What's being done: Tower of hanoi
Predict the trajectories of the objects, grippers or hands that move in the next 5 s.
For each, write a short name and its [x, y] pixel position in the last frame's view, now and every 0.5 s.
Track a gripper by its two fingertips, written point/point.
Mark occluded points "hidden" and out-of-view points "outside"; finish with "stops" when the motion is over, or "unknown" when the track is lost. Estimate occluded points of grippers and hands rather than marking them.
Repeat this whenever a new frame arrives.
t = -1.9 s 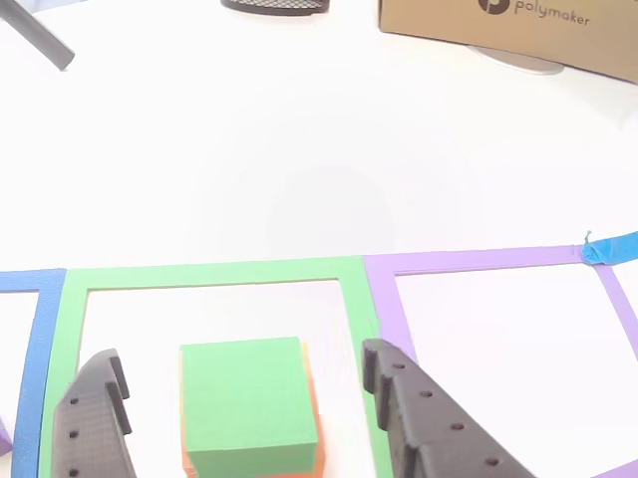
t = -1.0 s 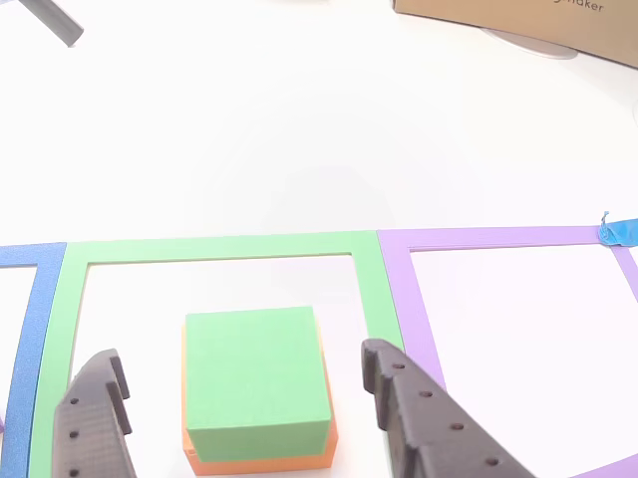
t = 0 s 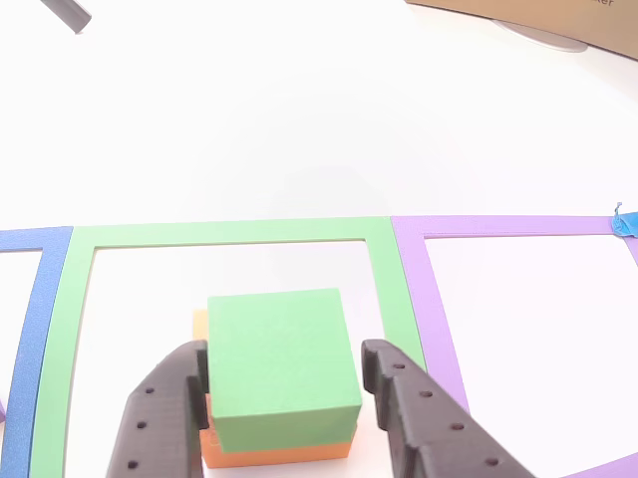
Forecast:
green block: [283, 371] [289, 371] [294, 371] [295, 370] [295, 370] [295, 370] [295, 370] [295, 370] [295, 370] [295, 370] [294, 364]
red cube: hidden hidden [0, 426] [38, 432] [77, 437] hidden hidden hidden hidden hidden hidden
orange block: [274, 387] [285, 414] [296, 440] [268, 438] [219, 434] [129, 452] [38, 470] [0, 466] [0, 448] [0, 418] [0, 410]

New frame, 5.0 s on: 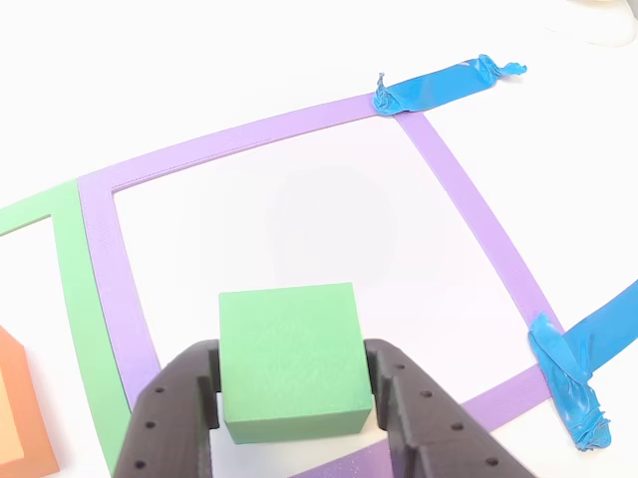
green block: [294, 364] [292, 370] [320, 377] [394, 360] [467, 342] [538, 366] [608, 400] hidden hidden hidden hidden
red cube: hidden hidden hidden hidden [204, 270] [248, 259] [303, 246] [276, 349] [218, 372] [249, 375] [280, 378]
orange block: [0, 410] [0, 414] [56, 405] [198, 360] [339, 316] [424, 320] [494, 336] [542, 445] [539, 463] [574, 468] [609, 473]
gripper: [211, 343]/[374, 342] [171, 345]/[373, 342] [155, 348]/[373, 342] [226, 347]/[373, 342] [298, 347]/[373, 342] [267, 344]/[373, 342] [211, 342]/[373, 342] [113, 351]/[373, 342] [97, 354]/[373, 342] stops

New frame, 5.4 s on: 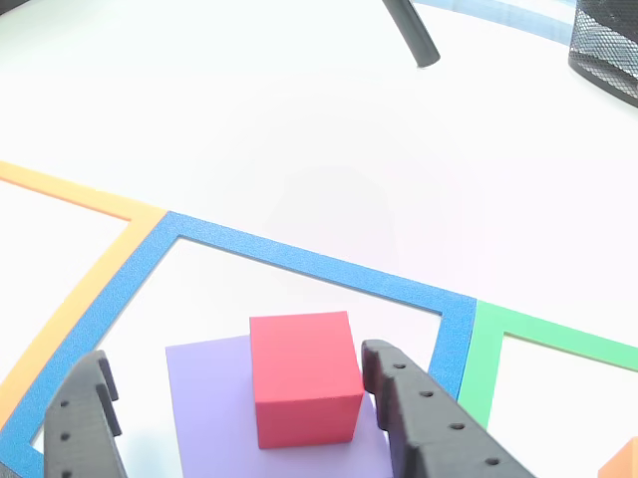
green block: hidden hidden hidden hidden hidden [491, 415] [412, 360] [315, 313] [288, 346] [292, 428] [287, 434]
orange block: [636, 476] [636, 476] [636, 476] [630, 476] hidden [363, 392] [282, 356] [172, 336] [111, 381] [67, 458] [35, 462]
gripper: [97, 353]/[373, 342] [177, 345]/[373, 342] [242, 342]/[375, 342] [253, 342]/[376, 342] stops

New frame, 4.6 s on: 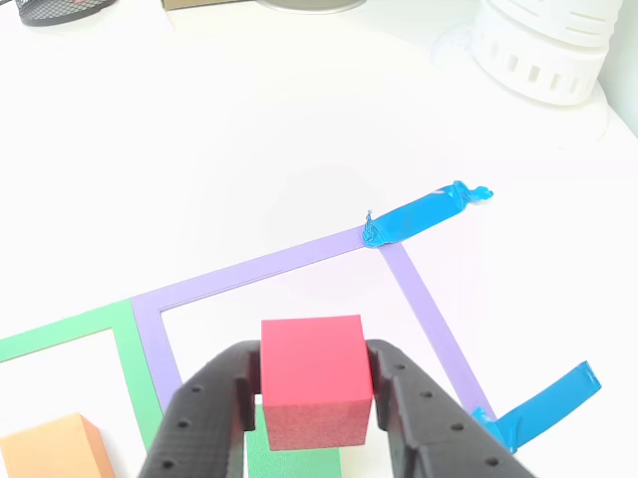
green block: [293, 446] [286, 431] [294, 427] [301, 423] [309, 419] [312, 424] [319, 447] [328, 417] [377, 304] [424, 269] [453, 307]
red cube: [316, 382] [316, 382] [316, 382] [316, 382] [316, 382] [312, 388] [318, 419] [329, 400] [381, 290] [432, 253] [466, 287]
orange block: [58, 474] [30, 459] [24, 450] [18, 442] [12, 433] [14, 441] [30, 463] [93, 437] [219, 308] [271, 262] [260, 300]
gripper: [253, 342]/[376, 342] [253, 342]/[376, 342] [253, 342]/[376, 342] [253, 342]/[376, 342] [253, 342]/[376, 342] [234, 342]/[373, 342] [172, 345]/[373, 342] [220, 345]/[373, 342] [296, 345]/[373, 342] [251, 350]/[373, 342] [149, 355]/[373, 342]

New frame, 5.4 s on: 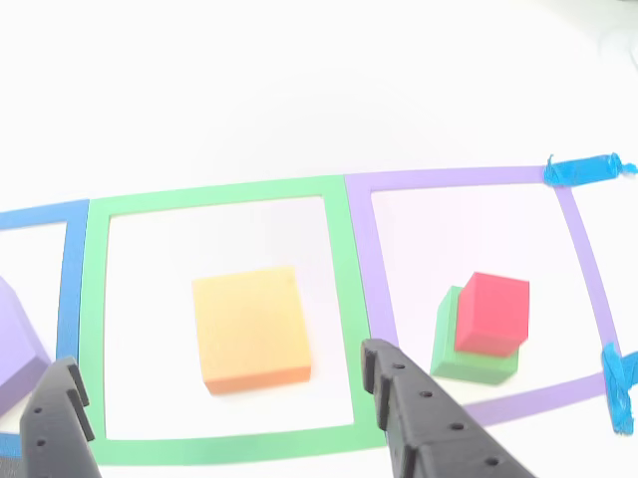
green block: [476, 338] [491, 357] [512, 342] [544, 346] [578, 357] [601, 370] [622, 382] [631, 388] [583, 421] [505, 381] [505, 332]
red cube: [492, 315] [511, 325] [534, 301] [570, 298] [604, 308] [622, 321] [636, 334] [636, 356] [600, 408] [524, 377] [519, 326]
orange block: [251, 331] [232, 354] [220, 340] [219, 343] [239, 352] [262, 364] [280, 373] stops
gripper: [68, 360]/[373, 342] [59, 361]/[373, 342] [56, 361]/[373, 342] [56, 361]/[373, 342] [83, 358]/[374, 342] [130, 350]/[377, 342] [167, 345]/[379, 342] stops

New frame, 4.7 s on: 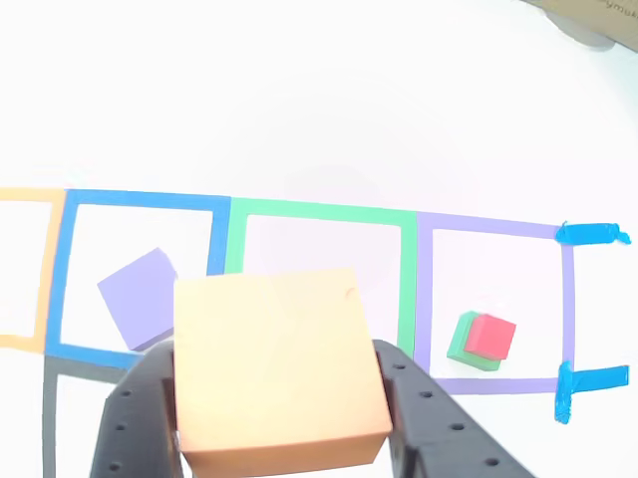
green block: [476, 342] [524, 326] [593, 323] hidden hidden hidden hidden hidden hidden hidden hidden
red cube: [489, 338] [538, 319] [612, 320] hidden hidden hidden hidden hidden hidden hidden hidden
orange block: [280, 373] [280, 373] [280, 373] [280, 373] [280, 373] [280, 373] [280, 373] [280, 373] [280, 373] [284, 393] [289, 427]
gripper: [167, 345]/[379, 342] [167, 345]/[379, 342] [167, 345]/[379, 342] [167, 345]/[379, 342] [167, 345]/[379, 342] [167, 345]/[379, 342] [167, 345]/[379, 342] [167, 345]/[379, 342] [167, 345]/[379, 342] [155, 346]/[377, 342] [134, 348]/[375, 342]

